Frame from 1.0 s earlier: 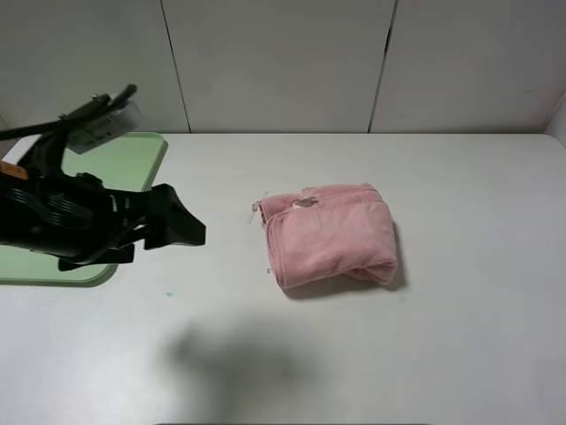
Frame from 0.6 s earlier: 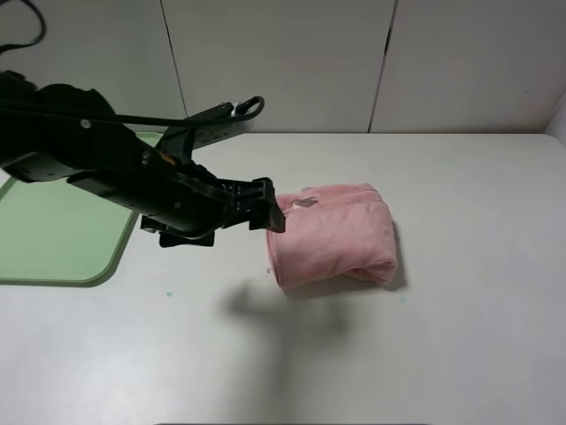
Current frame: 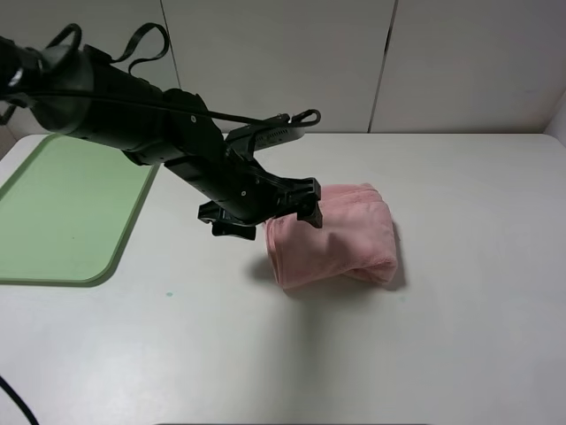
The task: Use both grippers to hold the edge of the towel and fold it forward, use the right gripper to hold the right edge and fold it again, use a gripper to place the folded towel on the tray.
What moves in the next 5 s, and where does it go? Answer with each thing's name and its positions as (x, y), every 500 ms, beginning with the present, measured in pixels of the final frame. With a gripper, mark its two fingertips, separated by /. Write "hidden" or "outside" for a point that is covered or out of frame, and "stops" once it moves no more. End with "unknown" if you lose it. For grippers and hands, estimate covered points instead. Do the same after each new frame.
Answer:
pink folded towel: (329, 235) (330, 235) (330, 235) (328, 235) (326, 235) (298, 228) (245, 213) (171, 185) (92, 195) (84, 198) (76, 200)
left gripper: (318, 226)/(253, 236) (329, 236)/(266, 241) (328, 241)/(276, 242) (318, 241)/(284, 241) (308, 242)/(291, 240) (279, 227)/(271, 225) (232, 199)/(224, 196) (163, 170)/(156, 167) (83, 182)/(75, 179) (71, 189)/(64, 187) (60, 197)/(52, 194)

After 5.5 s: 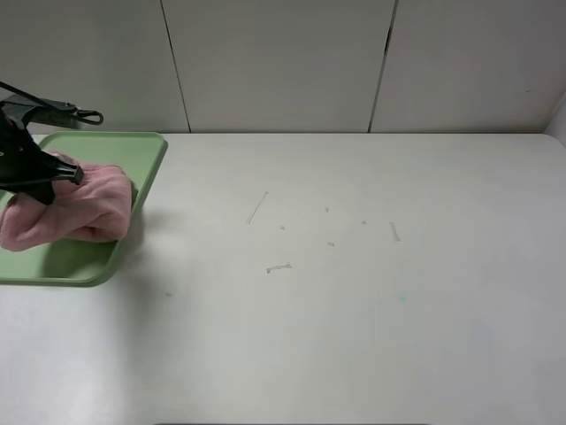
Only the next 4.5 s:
pink folded towel: (68, 203) (59, 211) (51, 218) stops
left gripper: (49, 204)/(41, 201) (52, 209)/(19, 209) (53, 211)/(0, 212) (43, 187)/(0, 189) (29, 158)/(0, 159) outside outside outside outside outside

